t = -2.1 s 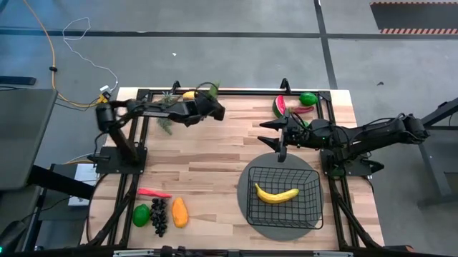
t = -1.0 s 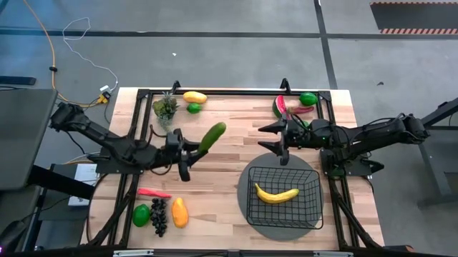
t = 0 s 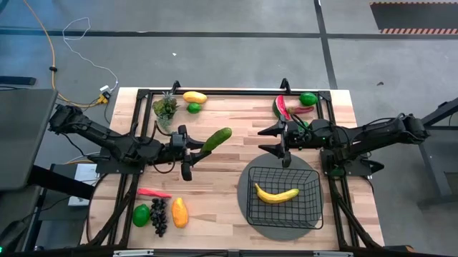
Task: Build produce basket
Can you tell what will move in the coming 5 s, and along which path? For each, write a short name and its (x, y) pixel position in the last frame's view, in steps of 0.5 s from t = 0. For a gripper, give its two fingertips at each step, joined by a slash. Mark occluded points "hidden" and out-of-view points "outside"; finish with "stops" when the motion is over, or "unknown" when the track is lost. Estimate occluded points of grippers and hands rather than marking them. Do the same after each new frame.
green cucumber: (216, 140) (216, 140) (217, 140) (218, 138) (230, 137) (234, 138) (238, 140) (243, 141) (254, 141) (268, 141) (277, 151)
robot's left gripper: (211, 146)/(212, 152) (211, 146)/(212, 152) (211, 145)/(212, 151) (211, 142)/(213, 148) (224, 141)/(225, 147) (235, 146)/(236, 152) (236, 145)/(237, 151) (236, 144)/(237, 152) (222, 136)/(224, 150) (201, 128)/(202, 142) (200, 129)/(201, 143)
robot's right gripper: (258, 145)/(258, 134) (258, 142)/(258, 132) (258, 143)/(258, 131) (258, 142)/(259, 124) (249, 144)/(250, 126) (247, 145)/(246, 127) (247, 142)/(246, 131) (246, 139)/(246, 133) (256, 140)/(256, 134) (271, 141)/(271, 134) (271, 141)/(271, 134)

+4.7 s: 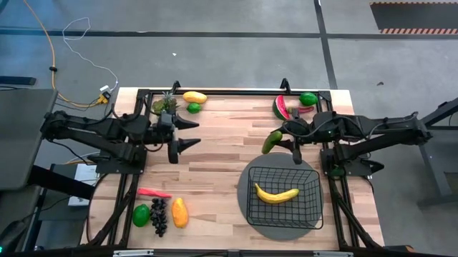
green cucumber: (271, 142) (281, 157) (290, 171) (292, 204) (293, 209) (290, 212) (287, 216) stops
robot's right gripper: (271, 141)/(271, 135) (271, 141)/(271, 134) (285, 173)/(284, 167) (284, 203)/(282, 197) (288, 211)/(286, 205) (286, 212)/(284, 206) (283, 215)/(280, 204) (286, 198)/(283, 185) (269, 175)/(269, 164) (262, 144)/(264, 130) (262, 143)/(264, 129)

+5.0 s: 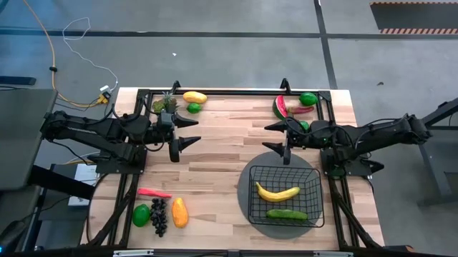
robot's right gripper: (262, 143)/(264, 129) (262, 139)/(265, 126) (262, 138)/(266, 125) (290, 122)/(301, 118) (291, 128)/(303, 126) (292, 128)/(304, 126) (292, 124)/(309, 124) (297, 120)/(314, 124) (294, 124)/(311, 128) (292, 128)/(309, 131) (294, 128)/(308, 130)

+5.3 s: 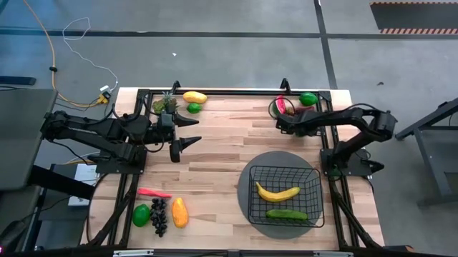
green avocado: (301, 128) (287, 126) (279, 129) (273, 131) (275, 138) (291, 189) (296, 200) (296, 203) hidden hidden (300, 203)
robot's right gripper: (295, 128)/(308, 129) (278, 129)/(287, 121) (266, 138)/(268, 123) (266, 140)/(267, 125) (267, 146)/(266, 130) (292, 204)/(291, 190) (297, 208)/(300, 193) (300, 211)/(301, 196) (300, 211)/(301, 196) (296, 208)/(299, 194) (297, 208)/(299, 194)

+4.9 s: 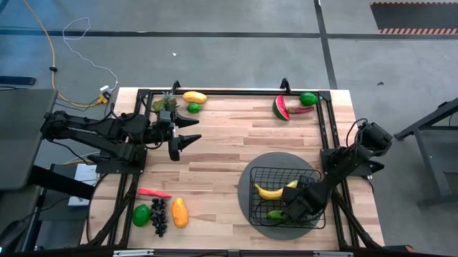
robot's right gripper: (297, 208)/(299, 194) (297, 208)/(299, 194) (297, 208)/(299, 193) (297, 209)/(300, 190) (295, 203)/(295, 183) (279, 164)/(285, 149) (268, 142)/(275, 127) (269, 141)/(274, 123) stops

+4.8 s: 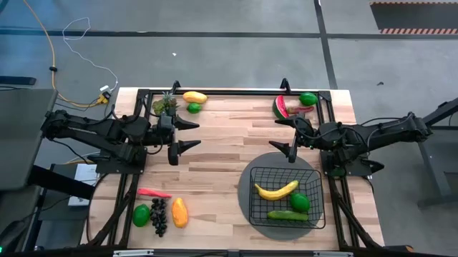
robot's left gripper: (200, 126)/(201, 141) (198, 125)/(200, 141) (201, 134)/(202, 154) (200, 191)/(189, 210) (186, 211)/(172, 225) (188, 208)/(174, 220) (192, 203)/(178, 215) (190, 198)/(176, 210) (193, 196)/(179, 207) (192, 197)/(180, 206) (192, 193)/(183, 202)

